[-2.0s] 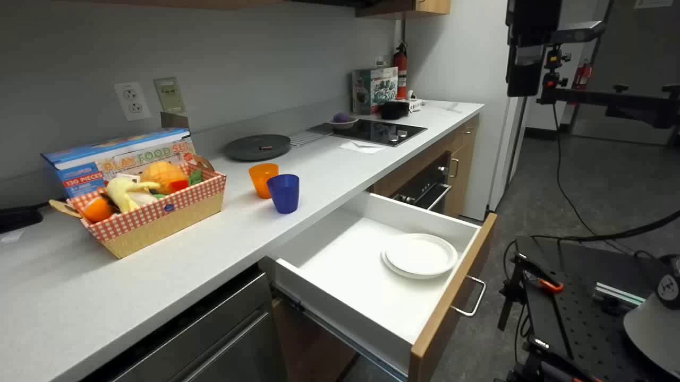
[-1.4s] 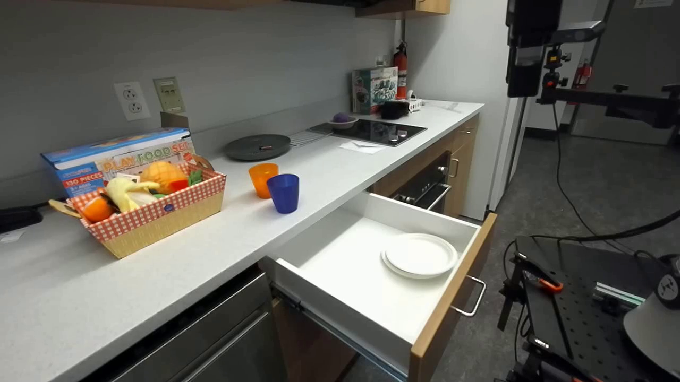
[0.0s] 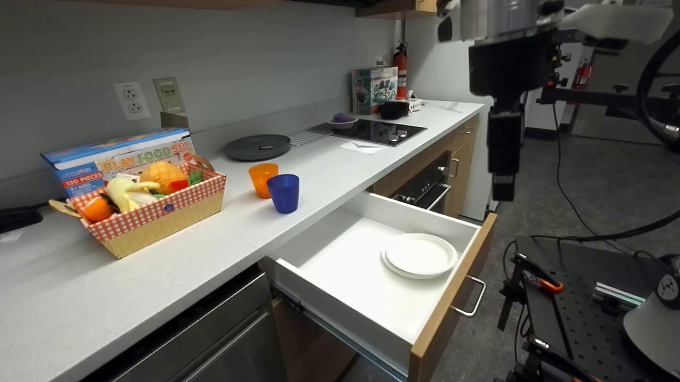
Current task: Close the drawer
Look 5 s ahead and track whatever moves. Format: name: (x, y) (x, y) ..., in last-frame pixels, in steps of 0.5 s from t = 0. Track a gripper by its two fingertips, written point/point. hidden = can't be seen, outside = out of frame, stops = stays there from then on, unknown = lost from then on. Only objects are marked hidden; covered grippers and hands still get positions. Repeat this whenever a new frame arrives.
white drawer with wooden front: (385, 276) (385, 276) (385, 276) (385, 276) (385, 276) (383, 276) (377, 274) (370, 273) (356, 266) (343, 259) (334, 253)
stack of white plates: (419, 256) (419, 256) (419, 256) (419, 256) (419, 256) (417, 255) (408, 252) (399, 249) (379, 240) (358, 231) (344, 225)
gripper: (506, 166)/(503, 197) (509, 216)/(503, 249) (496, 234)/(485, 265) (494, 232)/(483, 264) (496, 243)/(485, 276) (492, 258)/(480, 288) (481, 276)/(467, 305) (455, 271)/(438, 296) (428, 256)/(406, 278) (401, 237)/(377, 254) (377, 228)/(352, 243)

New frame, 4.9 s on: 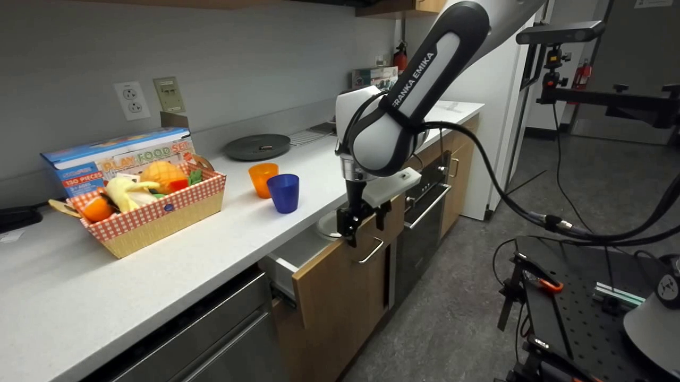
gripper: (380, 229)/(354, 244) (364, 224)/(336, 237) (354, 221)/(326, 234) (351, 220)/(324, 235) (357, 237)/(332, 256) (359, 238)/(335, 258) (355, 241)/(331, 259) (345, 234)/(321, 250) (340, 232)/(317, 248) stops

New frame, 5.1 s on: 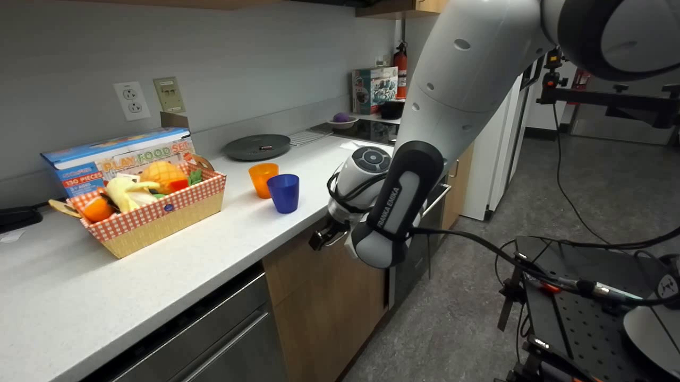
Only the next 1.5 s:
gripper: (342, 230)/(319, 246) (360, 219)/(337, 236) (375, 199)/(351, 216) (381, 193)/(357, 211)

